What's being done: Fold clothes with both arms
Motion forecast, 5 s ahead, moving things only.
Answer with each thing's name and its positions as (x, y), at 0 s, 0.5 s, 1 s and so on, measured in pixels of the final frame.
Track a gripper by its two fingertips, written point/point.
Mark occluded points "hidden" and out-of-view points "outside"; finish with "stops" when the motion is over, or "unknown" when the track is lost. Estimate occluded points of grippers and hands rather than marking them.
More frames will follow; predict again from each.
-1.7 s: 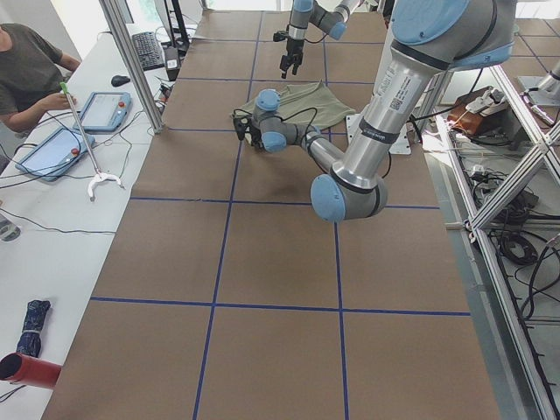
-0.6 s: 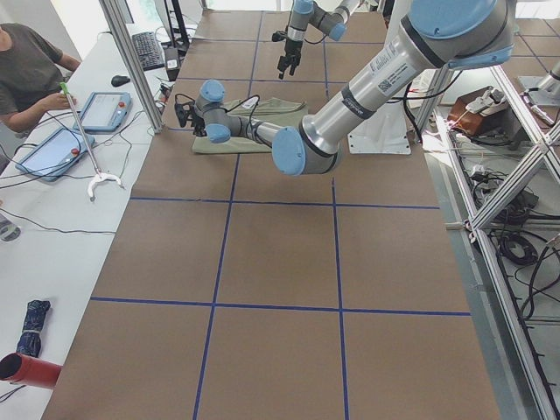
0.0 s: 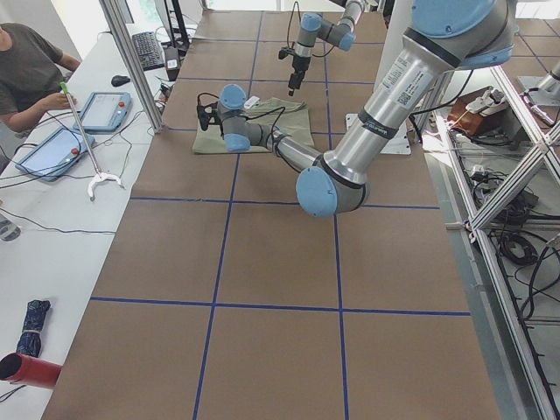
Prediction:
robot's right gripper: (290, 96)/(296, 90) (301, 110)/(299, 98) (306, 110)/(300, 98) (302, 102)/(297, 90) (308, 90)/(302, 78) (298, 105)/(294, 93) (297, 113)/(293, 103) (297, 109)/(296, 105) (297, 101)/(297, 101) (305, 103)/(305, 102) (300, 103)/(303, 94)

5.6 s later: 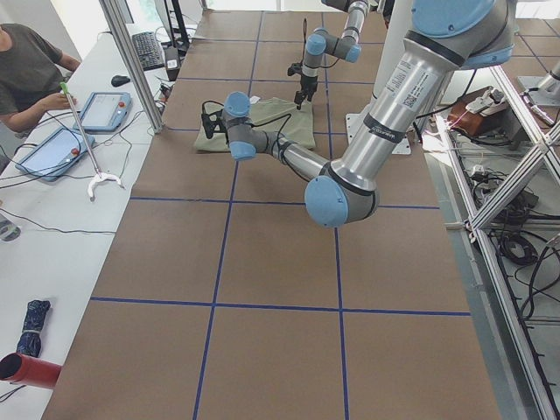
robot's left gripper: (228, 143)/(224, 128) (228, 143)/(224, 128) (228, 143)/(224, 128) (227, 143)/(224, 128) (231, 143)/(226, 128) (267, 142)/(261, 128) (301, 142)/(294, 130) (316, 150)/(308, 139) (315, 151)/(309, 142) (311, 149)/(308, 145) (311, 146)/(311, 146)

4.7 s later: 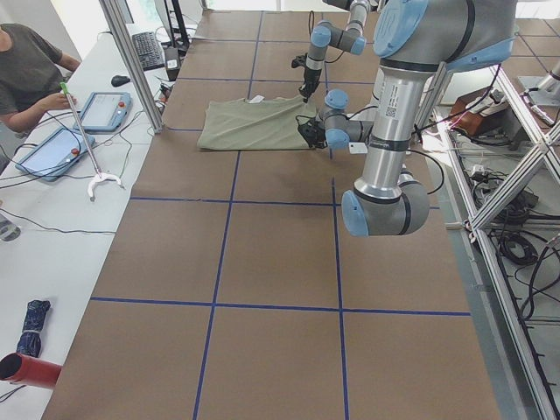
olive green shirt: (259, 124) (259, 124) (259, 124) (259, 124) (260, 124) (269, 123) (279, 123) (271, 123) (267, 123) (264, 123) (262, 123)
robot's left gripper: (310, 147)/(310, 147) (311, 145)/(310, 145) (315, 149)/(309, 141) (318, 149)/(312, 142) (314, 144)/(314, 143) (320, 135)/(320, 134) (334, 120)/(334, 119) (298, 105)/(298, 105) (259, 112)/(259, 111) (240, 127)/(239, 127) (216, 141)/(214, 134)
robot's right gripper: (305, 103)/(306, 103) (305, 103)/(306, 103) (305, 103)/(306, 103) (305, 103)/(306, 103) (306, 104)/(307, 103) (317, 105)/(318, 105) (331, 96)/(332, 96) (308, 82)/(309, 81) (277, 84)/(278, 84) (255, 95)/(256, 95) (232, 89)/(238, 84)

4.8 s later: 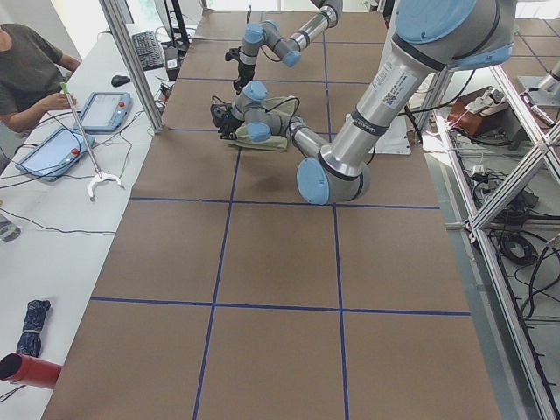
robot's left gripper: (221, 137)/(221, 135) (214, 146)/(212, 134) (215, 178)/(219, 166) (212, 239)/(222, 222) (209, 274)/(222, 249) (221, 283)/(234, 254) (232, 286)/(242, 257) (240, 289)/(250, 259) (245, 284)/(254, 254) (248, 291)/(256, 260) (252, 300)/(260, 269)
robot's right gripper: (239, 96)/(244, 92) (227, 75)/(235, 68) (231, 50)/(236, 42) (243, 26)/(244, 19) (255, 21)/(255, 14) (259, 20)/(260, 13) (260, 20)/(260, 13) stops

